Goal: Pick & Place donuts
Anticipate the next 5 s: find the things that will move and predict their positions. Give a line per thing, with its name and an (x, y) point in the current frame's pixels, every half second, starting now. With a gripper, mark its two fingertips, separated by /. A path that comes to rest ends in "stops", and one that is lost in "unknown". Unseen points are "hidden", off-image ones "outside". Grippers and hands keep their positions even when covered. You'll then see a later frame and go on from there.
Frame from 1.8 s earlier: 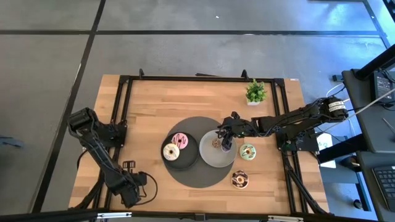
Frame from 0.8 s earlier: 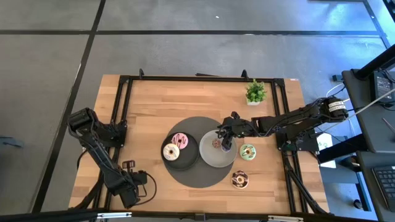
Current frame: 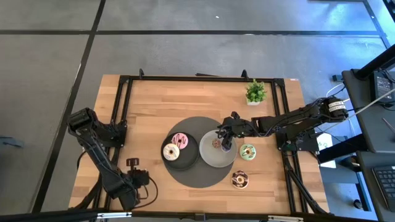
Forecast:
robot's left gripper: (141, 177)/(141, 179) (160, 162)/(160, 164) (195, 147)/(195, 148) (200, 139)/(200, 140) (186, 140)/(186, 140) (182, 141)/(183, 141) stops
robot's right gripper: (216, 132)/(218, 128) (212, 139)/(213, 134) (209, 139)/(210, 134) (211, 148)/(212, 142) (200, 150)/(200, 144) (191, 153)/(191, 147) (192, 155)/(192, 150) (192, 152)/(193, 150) (192, 151)/(192, 151) (191, 152)/(191, 151) (191, 157)/(191, 148)

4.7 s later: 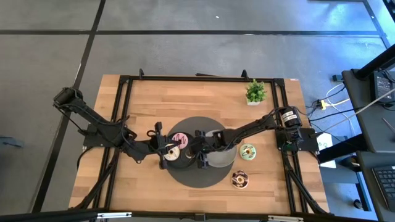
small chocolate donut: (190, 154) (190, 154) (190, 154) (190, 154) (190, 154) (190, 154) (190, 154) (195, 151) (211, 154) (216, 155) (216, 155)
robot's right gripper: (191, 154)/(191, 151) (192, 156)/(192, 146) (192, 157)/(192, 147) (192, 155)/(192, 149) (192, 153)/(192, 150) (192, 152)/(192, 150) (192, 152)/(192, 150) (192, 149)/(192, 148) (216, 152)/(216, 151) (217, 152)/(217, 152) (219, 154)/(220, 149)

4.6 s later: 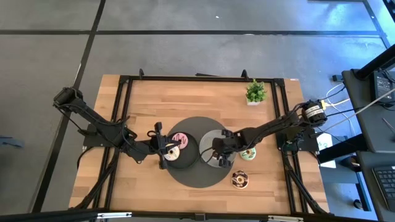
green frosted donut: (248, 152) (248, 152) (248, 152) (248, 152) (239, 149) (221, 144) (213, 138) (205, 133) (205, 135) (202, 142) (192, 150)
robot's left gripper: (181, 142)/(181, 143) (181, 143)/(181, 143) (182, 142)/(182, 143) (182, 142)/(182, 143) (183, 141)/(183, 141) (202, 147)/(202, 152) (200, 132)/(204, 139) (197, 127)/(202, 132) (201, 132)/(204, 135) (199, 136)/(199, 136) (190, 146)/(190, 147)
robot's right gripper: (217, 153)/(217, 152) (225, 155)/(226, 149) (249, 150)/(252, 146) (249, 150)/(252, 148) (249, 143)/(249, 142) (215, 140)/(216, 140) (212, 128)/(212, 128) (208, 132)/(208, 132) (208, 134)/(208, 134) (207, 141)/(210, 135) (221, 146)/(225, 136)

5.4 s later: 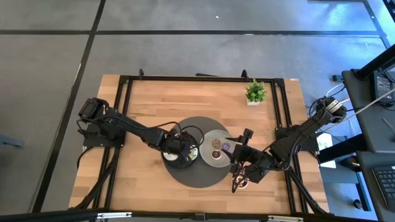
robot's left gripper: (188, 149)/(188, 149) (187, 150)/(187, 150) (187, 149)/(188, 151) (186, 148)/(188, 152) (186, 146)/(188, 150) (185, 145)/(188, 149) (185, 145)/(188, 150) (185, 140)/(190, 149) (189, 137)/(194, 147) (189, 139)/(193, 150) (189, 140)/(193, 151)
robot's right gripper: (222, 149)/(226, 139) (222, 149)/(226, 139) (222, 151)/(226, 141) (222, 153)/(225, 142) (225, 153)/(228, 143) (225, 153)/(229, 143) (226, 153)/(229, 143) (226, 153)/(229, 143) (237, 173)/(239, 164) (241, 179)/(242, 171) (242, 177)/(242, 174)

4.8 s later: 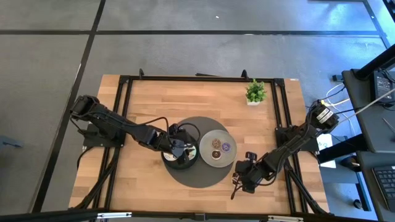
large chocolate donut: (240, 179) (239, 174) (214, 137) (199, 126) (191, 133) (184, 138) (182, 139) (181, 141) stops
robot's left gripper: (189, 139)/(193, 150) (186, 139)/(190, 150) (179, 132)/(182, 143) (176, 130)/(179, 141) (171, 131)/(174, 142) (170, 136)/(172, 148) (170, 136)/(172, 148) (170, 136)/(172, 148) (170, 136)/(172, 148) stops
robot's right gripper: (241, 178)/(242, 172) (239, 170)/(239, 169) (213, 127)/(213, 125) (198, 123)/(199, 121) (188, 131)/(188, 129) (184, 136)/(184, 134) (181, 137)/(181, 135) (182, 138)/(181, 136) (181, 139)/(181, 137) (181, 140)/(181, 138) (182, 143)/(182, 137)

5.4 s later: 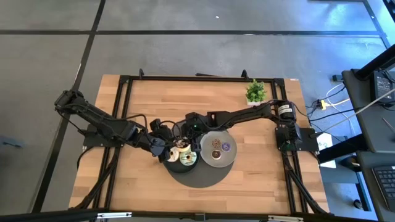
robot's left gripper: (172, 135)/(175, 146) (182, 140)/(183, 151) (170, 134)/(168, 146) (162, 129)/(160, 140) (158, 124)/(156, 135) (156, 121)/(155, 131) stops
robot's right gripper: (182, 142)/(182, 135) (201, 149)/(201, 142) (237, 154)/(236, 147) (245, 150)/(242, 143) (249, 149)/(246, 142) (254, 146)/(251, 139) stops

